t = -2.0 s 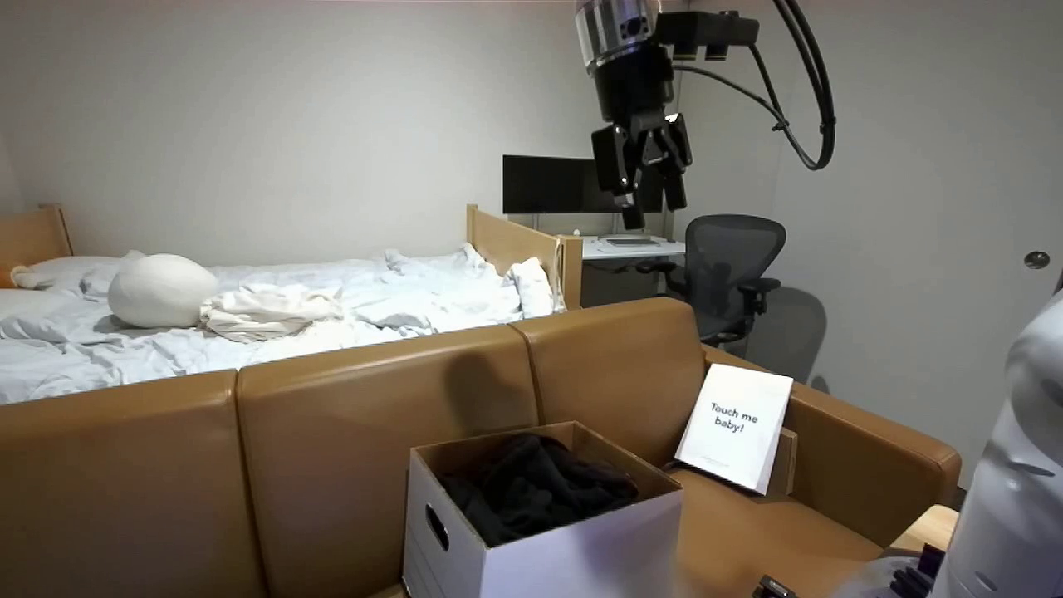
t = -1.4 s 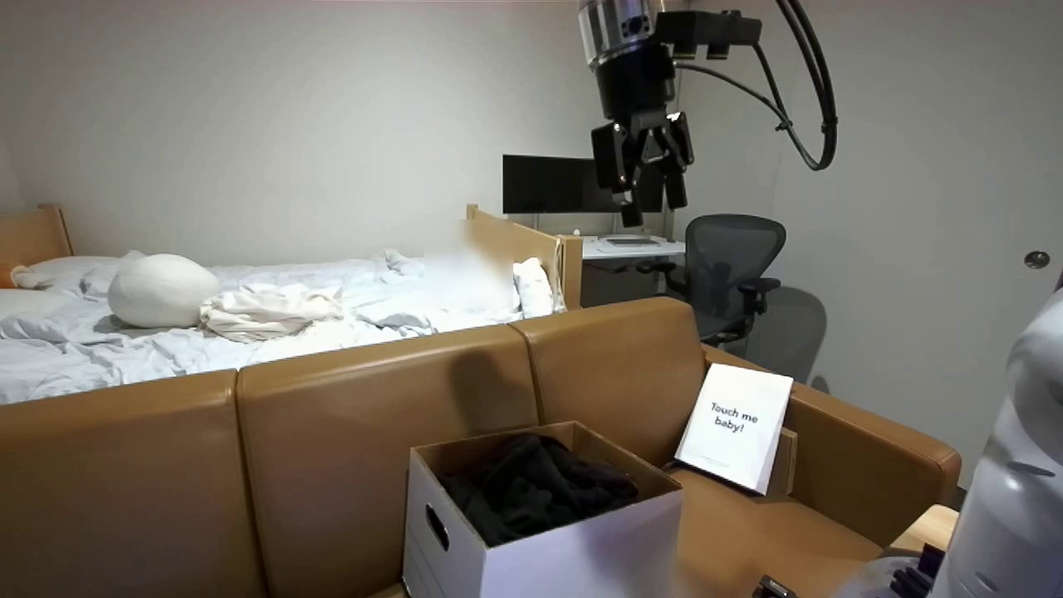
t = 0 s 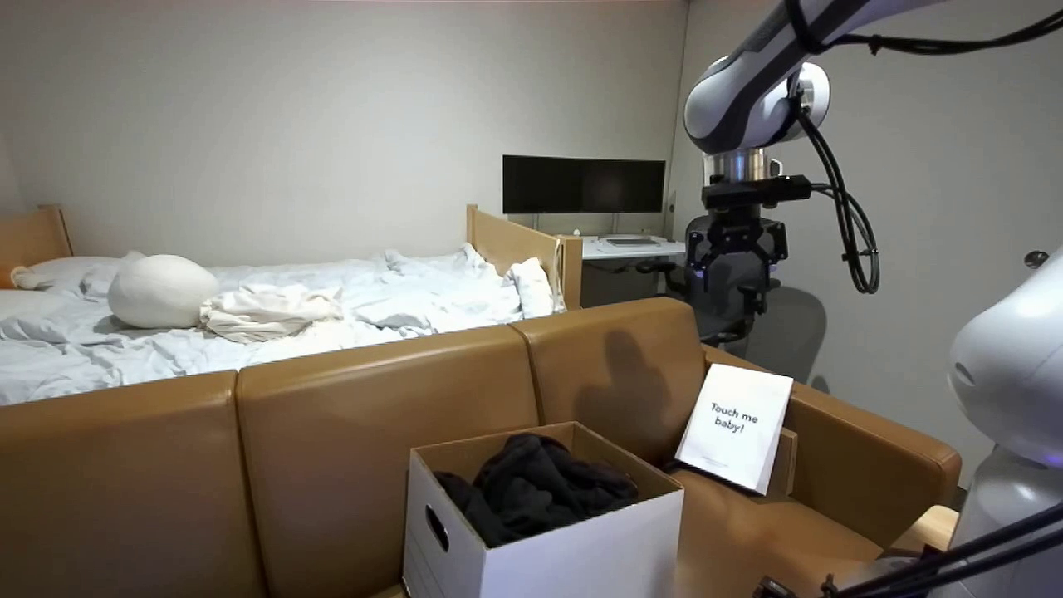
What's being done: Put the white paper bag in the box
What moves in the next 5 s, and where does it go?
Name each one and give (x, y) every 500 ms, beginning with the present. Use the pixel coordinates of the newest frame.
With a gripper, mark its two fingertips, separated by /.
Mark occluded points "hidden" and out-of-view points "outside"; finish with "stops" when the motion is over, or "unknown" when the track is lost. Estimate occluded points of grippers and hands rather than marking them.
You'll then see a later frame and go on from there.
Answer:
gripper: (763, 287)/(708, 291) (744, 277)/(690, 280) (776, 261)/(729, 248) (809, 297)/(770, 280) (814, 372)/(777, 362) (805, 370)/(770, 360) (811, 411)/(781, 398) (800, 410)/(775, 392) (789, 404)/(769, 383) (788, 402)/(768, 380) (784, 394)/(765, 372)

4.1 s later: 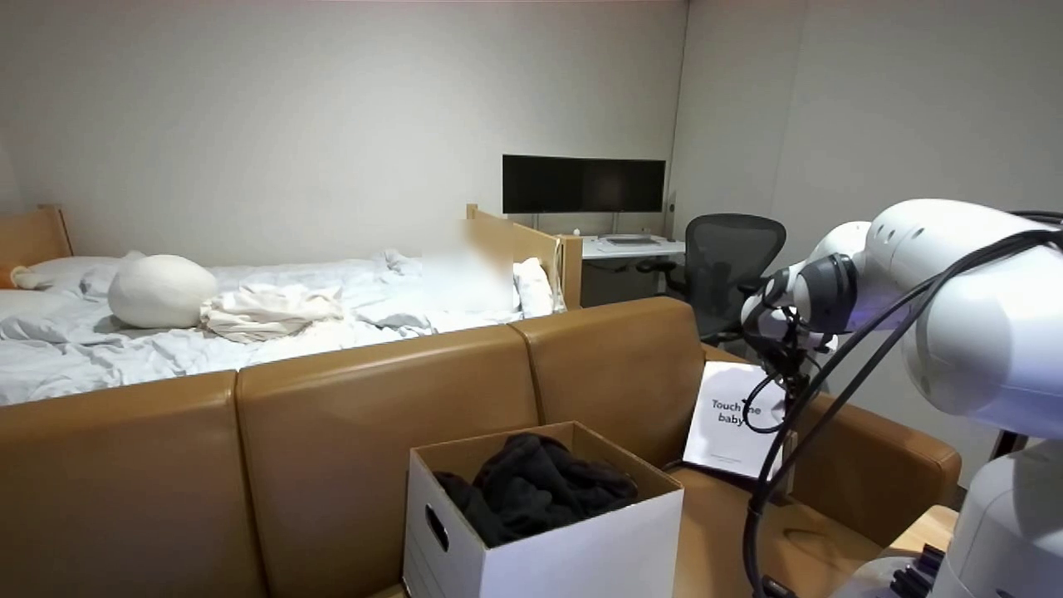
white paper bag: (737, 422) (741, 416) (744, 410) (757, 410) (771, 436) stops
gripper: (787, 402)/(767, 381) (788, 402)/(768, 380) (782, 382)/(764, 360) (747, 343)/(733, 318) (734, 359)/(718, 334) (781, 358)/(762, 334) (834, 350)/(809, 328) (802, 366)/(781, 351) (800, 368)/(787, 358) (765, 367)/(766, 356) (766, 380)/(772, 368)

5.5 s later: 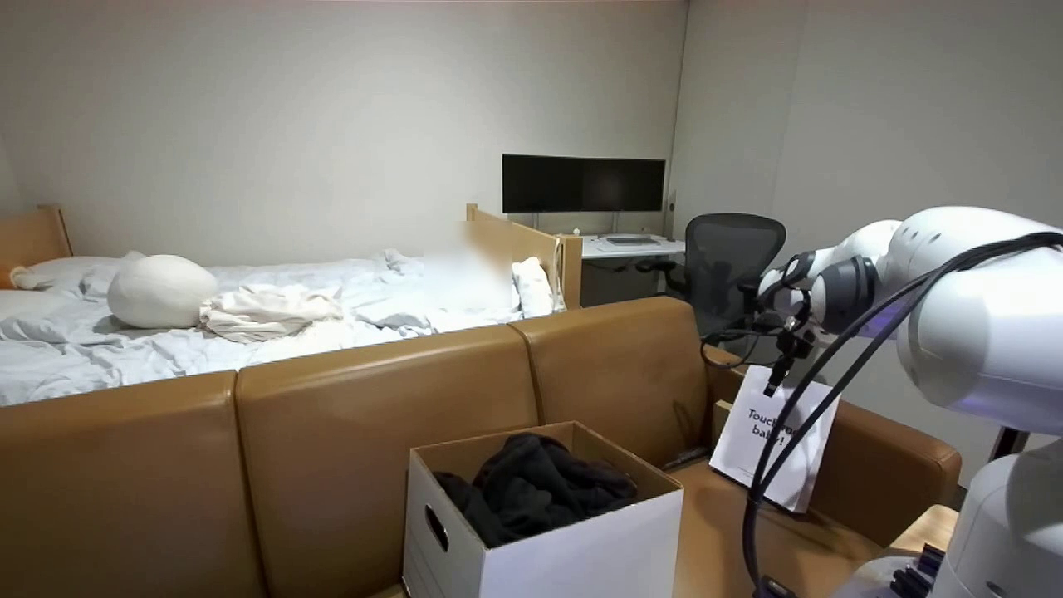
white paper bag: (774, 437) (773, 437) (772, 438) (772, 438) (780, 419) (766, 379) (740, 353) (710, 357) (672, 395) (629, 424) (581, 437)
gripper: (768, 396)/(775, 386) (760, 402)/(761, 398) (759, 401)/(759, 401) (765, 401)/(764, 401) (778, 382)/(777, 383) (758, 334)/(758, 334) (729, 301)/(728, 301) (686, 299)/(685, 299) (638, 333)/(637, 333) (589, 374)/(588, 375) (530, 389)/(529, 390)

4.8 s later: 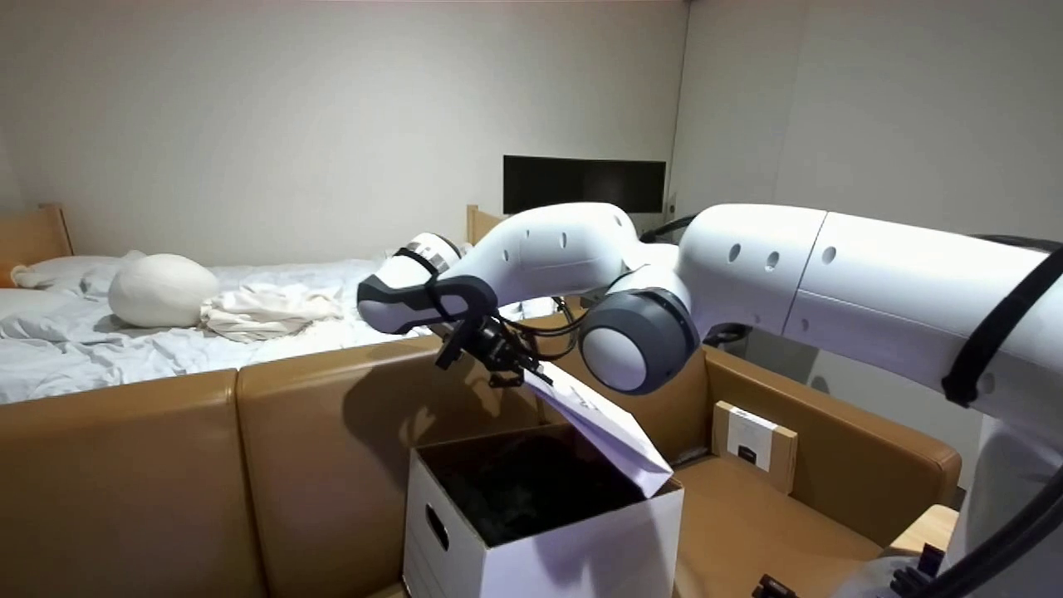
white paper bag: (601, 432) (553, 444) (533, 452) (525, 455) (512, 465) (505, 473) stops
gripper: (553, 383)/(553, 384) (503, 398)/(502, 398) (487, 403)/(483, 409) (482, 396)/(461, 425) (467, 388)/(432, 430) (444, 389)/(406, 421) (442, 365)/(403, 388) (439, 304)/(398, 310) (508, 253)/(468, 268) (574, 207)/(535, 226) (633, 184)/(596, 202)

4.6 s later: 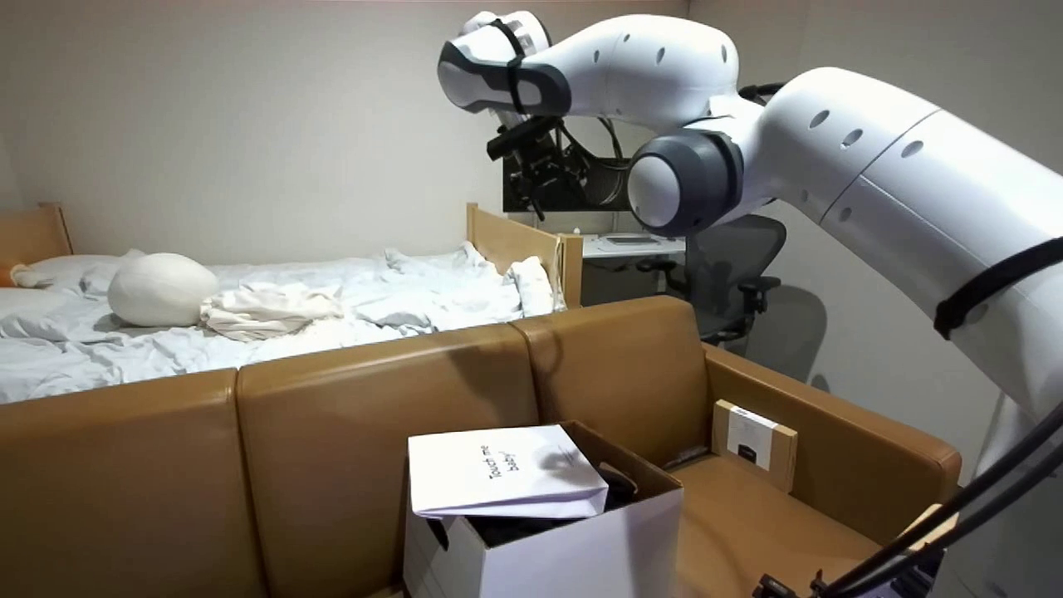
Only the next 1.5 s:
gripper: (585, 201)/(546, 220) (646, 182)/(610, 200) (715, 190)/(686, 204) (820, 228)/(785, 234)

